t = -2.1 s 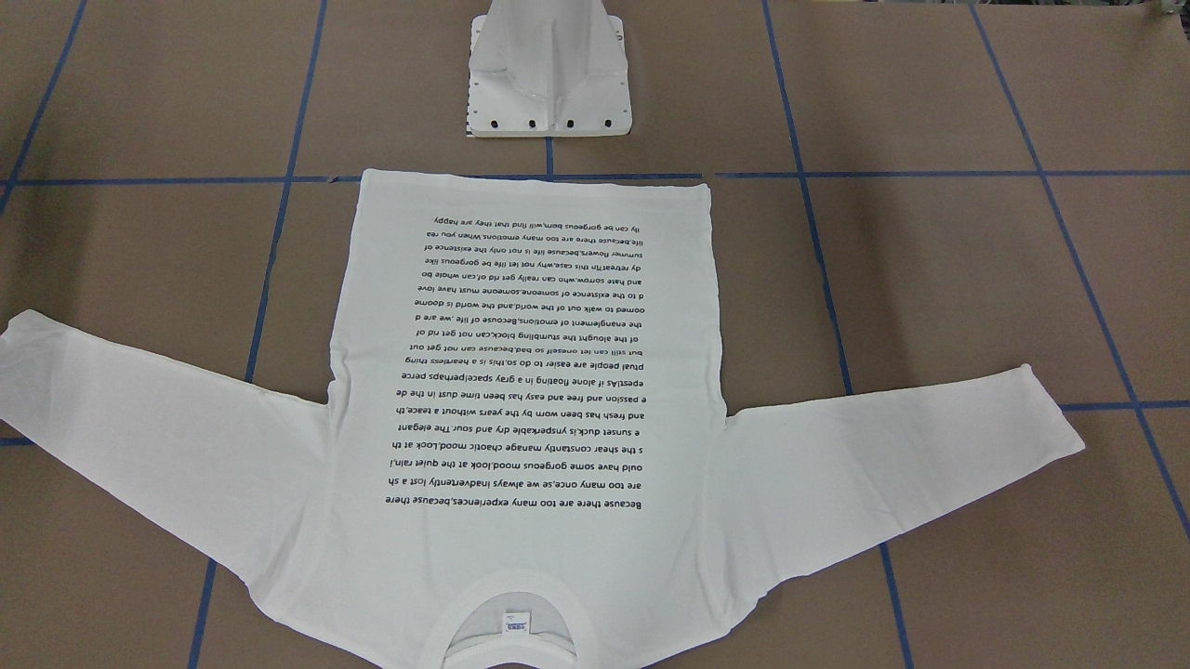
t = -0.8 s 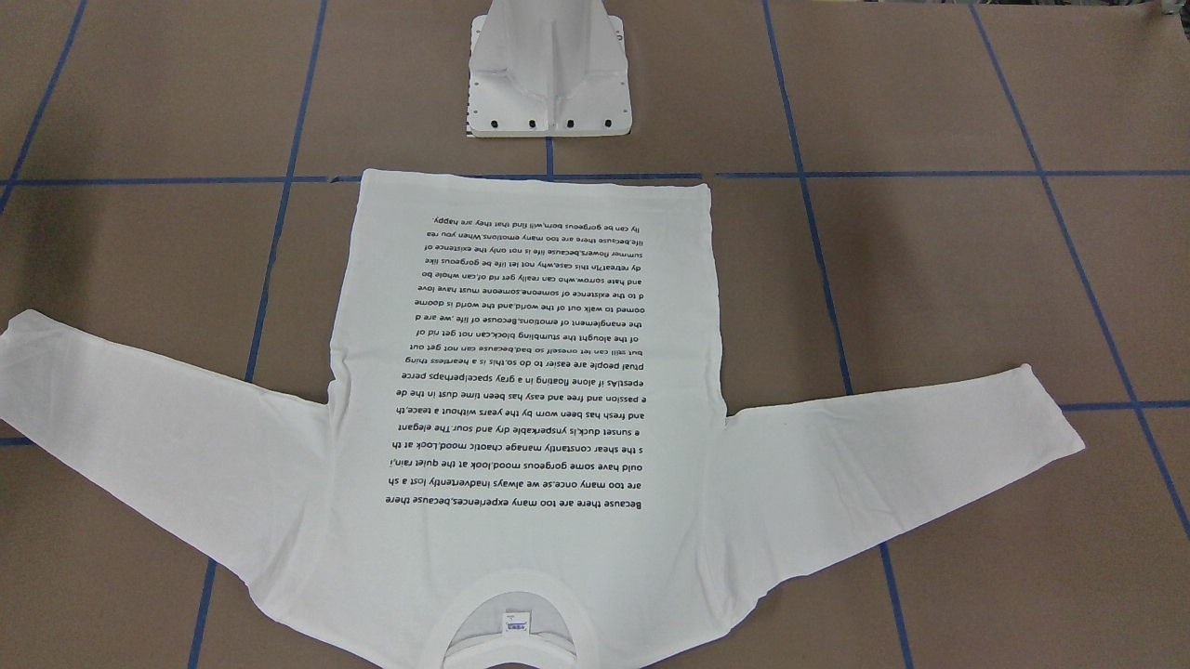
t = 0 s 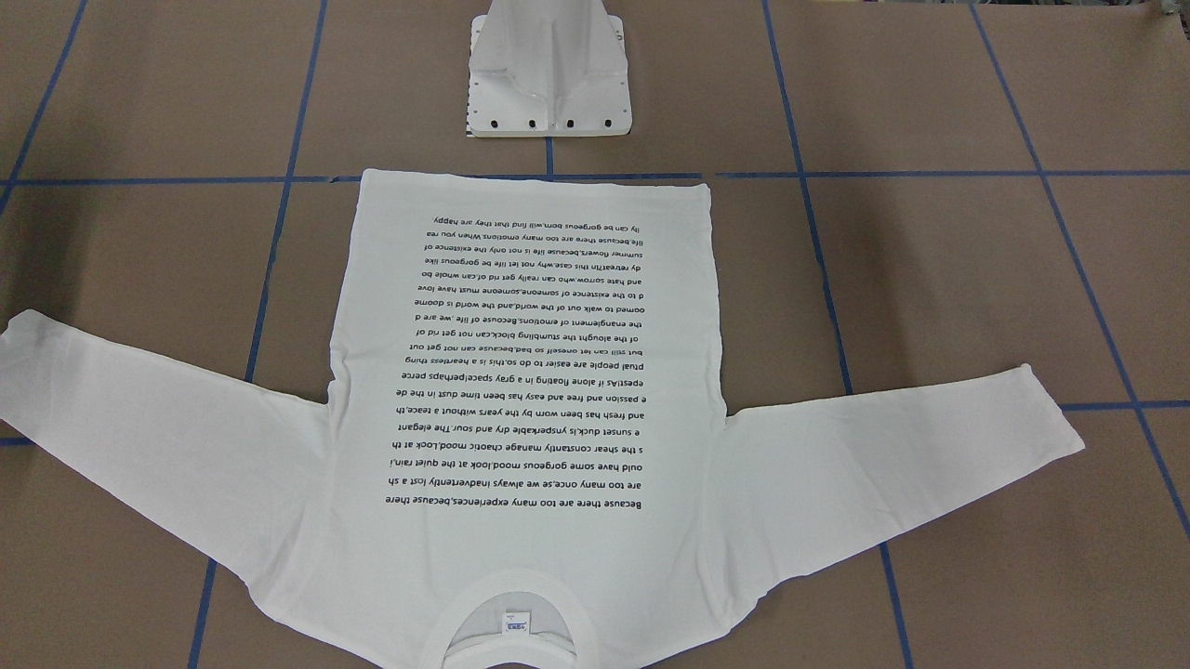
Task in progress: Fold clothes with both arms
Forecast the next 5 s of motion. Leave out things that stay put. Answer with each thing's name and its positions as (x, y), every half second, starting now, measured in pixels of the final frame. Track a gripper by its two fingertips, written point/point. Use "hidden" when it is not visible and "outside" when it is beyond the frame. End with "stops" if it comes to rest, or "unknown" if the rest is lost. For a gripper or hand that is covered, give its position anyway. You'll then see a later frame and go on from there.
white long-sleeved shirt with black text: (526, 440) (526, 440) (526, 440) (526, 440) (526, 440) (526, 440) (527, 440) (527, 440) (530, 441) (546, 443) (562, 446)
robot's right gripper: outside outside (4, 363)/outside (3, 366)/outside outside outside outside outside (41, 374)/(40, 374) (203, 401)/(201, 401) (378, 409)/(376, 409)

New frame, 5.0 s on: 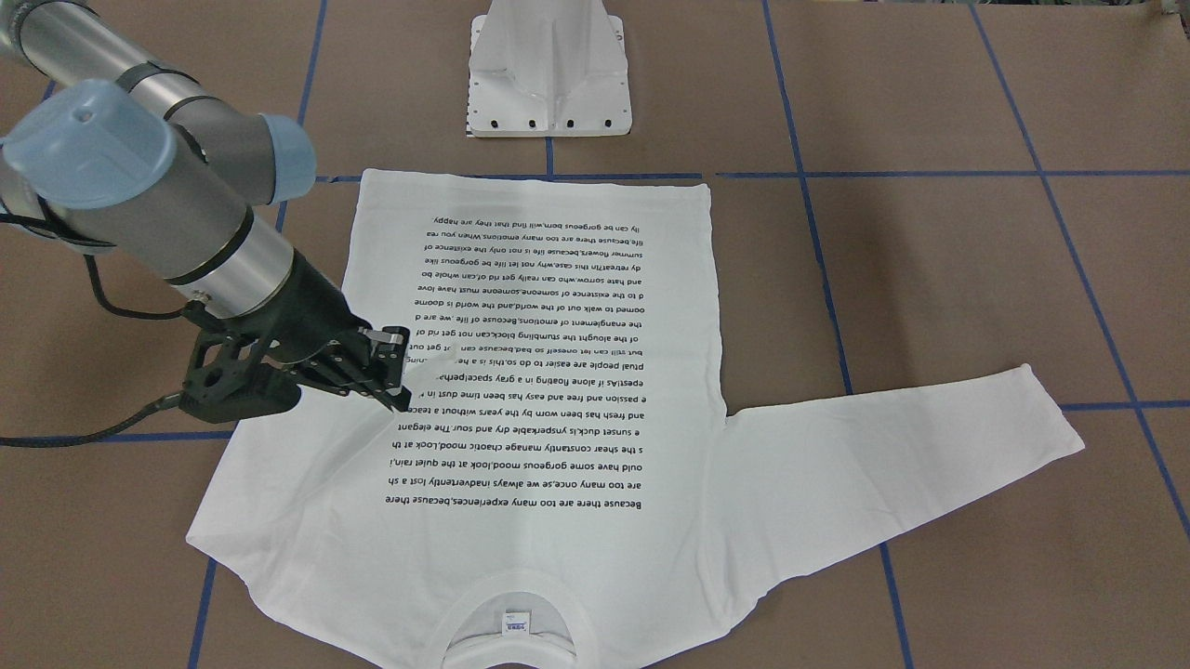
robot's left gripper: outside outside outside outside outside outside outside/(1120, 346) (1136, 380)/(1068, 370) (1093, 414)/(1027, 407) stops
robot's right gripper: (393, 408)/(392, 408) (575, 372)/(573, 372) (657, 343)/(655, 344) (665, 405)/(663, 405) (698, 449)/(677, 453) (738, 430)/(664, 446) (686, 424)/(608, 436) (516, 421)/(432, 426) (301, 386)/(208, 396) (252, 363)/(159, 375) (251, 362)/(158, 374)

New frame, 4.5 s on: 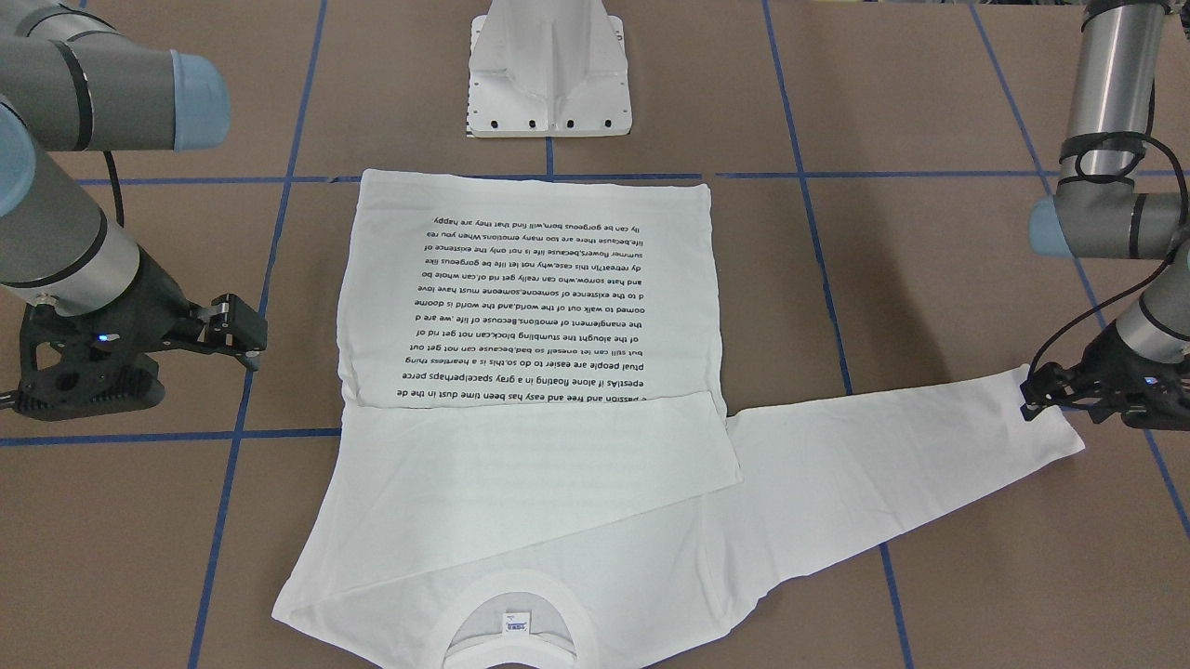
robot's left gripper: (1090, 420)/(1026, 416) (1092, 417)/(1029, 415) (1094, 415)/(1031, 414) (1095, 416)/(1032, 415) (1095, 416)/(1032, 415) (1091, 416)/(1032, 416) (1072, 420)/(1043, 420) (1070, 420)/(1044, 420) (1063, 421)/(1043, 421) (1041, 421)/(1040, 421) (1033, 421)/(1032, 421)
robot's right gripper: (253, 364)/(159, 376) (251, 362)/(158, 374) (249, 363)/(156, 375) (248, 364)/(155, 375) (242, 364)/(150, 375) (242, 363)/(150, 374) (242, 363)/(150, 374) (241, 364)/(148, 374) (239, 364)/(146, 375) (230, 366)/(137, 376) (226, 368)/(131, 377)

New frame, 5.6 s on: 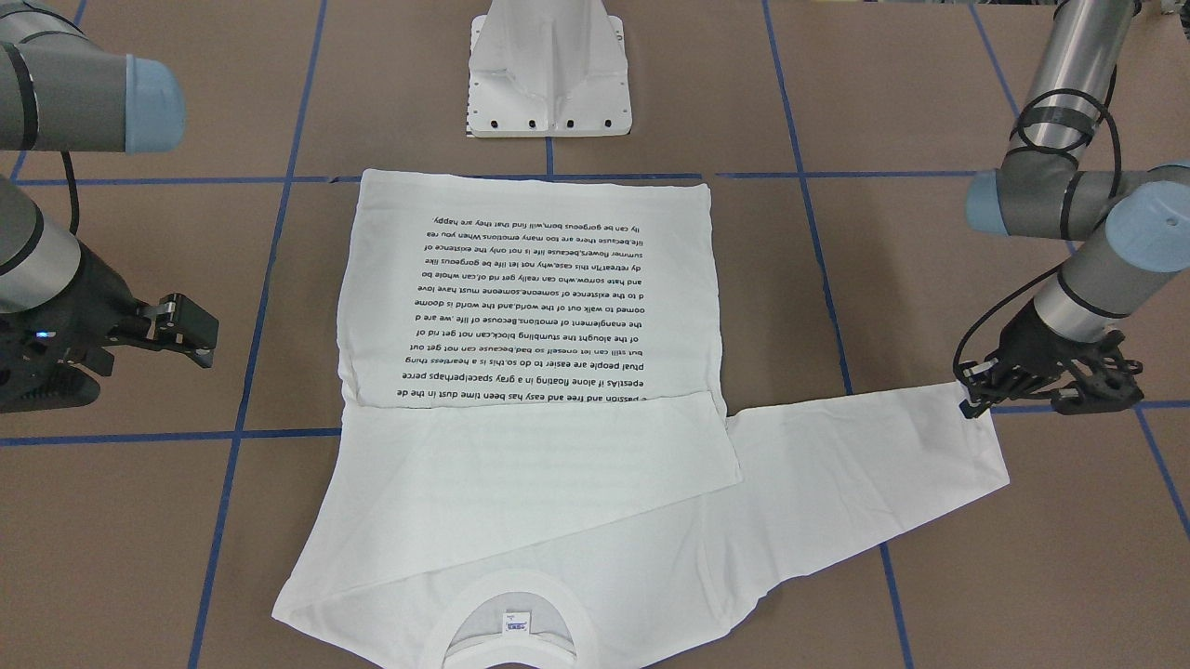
white long-sleeved shirt with black text: (573, 444) (558, 441) (544, 438) (537, 435) (530, 432) stops
robot's left gripper: (966, 414)/(965, 414) (819, 405)/(818, 405) (654, 394)/(653, 395) (480, 374)/(479, 374) (406, 310)/(405, 310) (409, 351)/(407, 351) (384, 351)/(383, 352) (401, 335)/(360, 337) (447, 341)/(384, 339) (560, 310)/(500, 304) (669, 254)/(606, 240)
robot's right gripper: (208, 362)/(115, 370) (139, 347)/(52, 352) (99, 348)/(13, 352) (87, 350)/(2, 353) (87, 351)/(1, 353) (87, 351)/(1, 353) (87, 353)/(2, 354) (90, 356)/(6, 358) (101, 348)/(18, 352) (186, 302)/(113, 303) (290, 238)/(225, 237)

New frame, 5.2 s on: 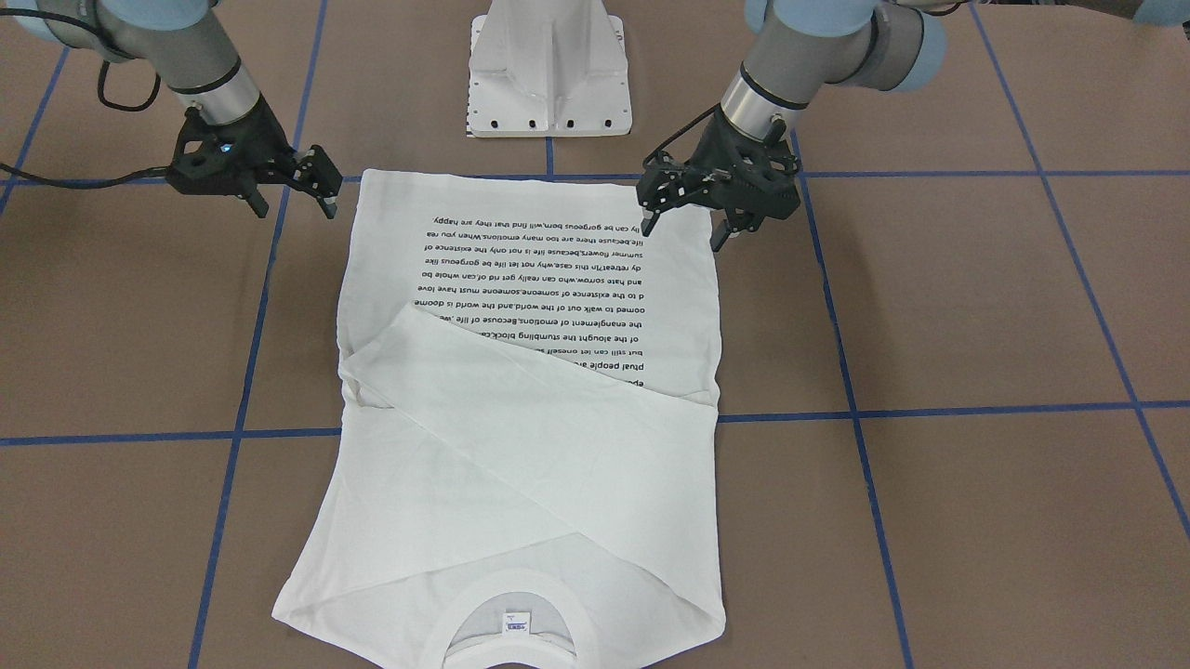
robot's left gripper: (712, 249)/(649, 234) (773, 246)/(712, 229) (773, 243)/(713, 226) (773, 245)/(713, 228) (772, 245)/(711, 228) (769, 242)/(709, 225) stops
robot's right gripper: (328, 218)/(265, 217) (382, 179)/(325, 179) (392, 170)/(335, 169) (404, 171)/(350, 168) (400, 178)/(346, 174) (396, 183)/(343, 179) (392, 186)/(348, 182) (385, 183)/(359, 181) (375, 184)/(368, 183) (370, 185)/(370, 185) (382, 189)/(354, 186)

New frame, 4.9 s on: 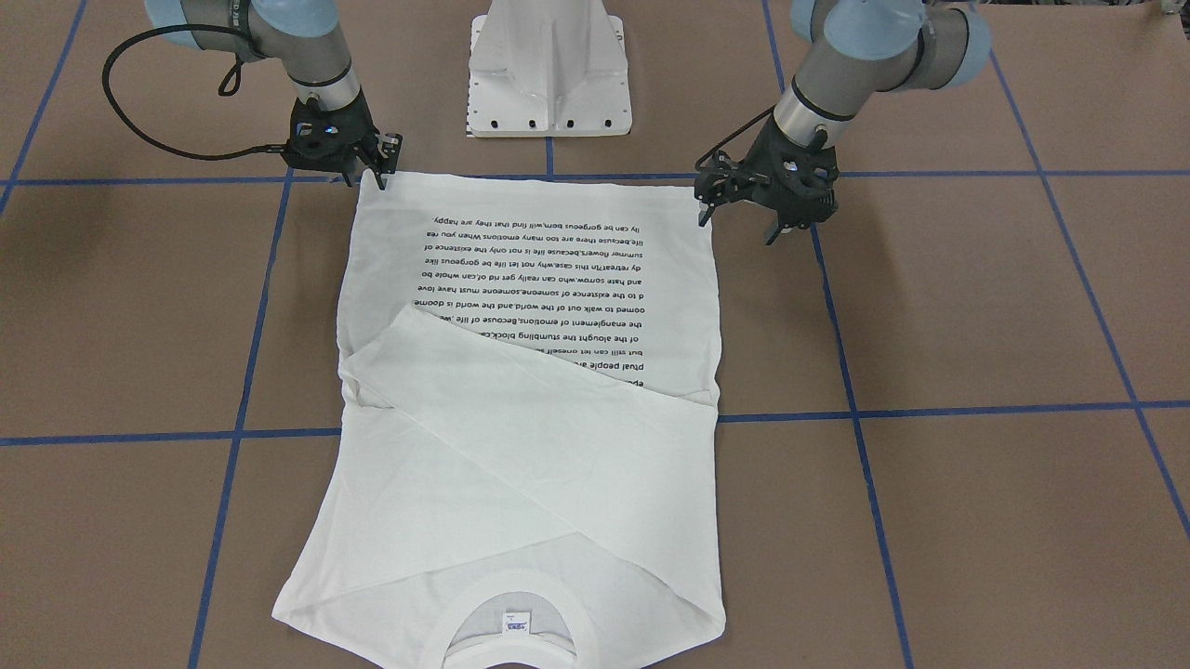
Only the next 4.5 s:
robot's left gripper: (763, 242)/(703, 225) (761, 243)/(701, 225) (760, 242)/(700, 224) (760, 242)/(699, 224) (759, 243)/(699, 224) (758, 242)/(698, 224) (758, 243)/(697, 224) (755, 241)/(695, 224) (727, 217)/(670, 204) (718, 210)/(661, 197)

